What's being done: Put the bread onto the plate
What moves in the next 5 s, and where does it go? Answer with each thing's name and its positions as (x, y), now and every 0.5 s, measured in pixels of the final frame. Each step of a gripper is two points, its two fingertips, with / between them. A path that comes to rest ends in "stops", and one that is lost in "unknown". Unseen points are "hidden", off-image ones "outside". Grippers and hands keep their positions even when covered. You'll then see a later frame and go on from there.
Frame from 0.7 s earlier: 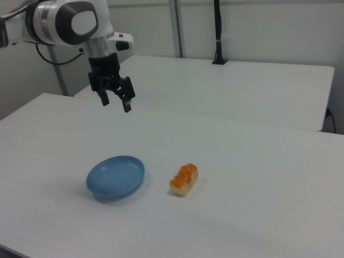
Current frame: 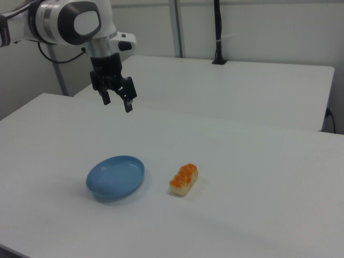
orange-topped bread roll: (184, 180) (184, 180) (184, 180) (184, 180) (184, 178) (182, 175) (149, 153) (117, 130) (112, 147) (110, 168) (110, 173)
black robot gripper: (107, 104)/(129, 111) (114, 105)/(136, 113) (136, 131)/(159, 138) (164, 166)/(188, 172) (172, 169)/(189, 174) (175, 167)/(185, 171) (142, 145)/(153, 150) (110, 123)/(121, 128) (105, 134)/(120, 137) (101, 148)/(122, 148) (95, 124)/(119, 127)

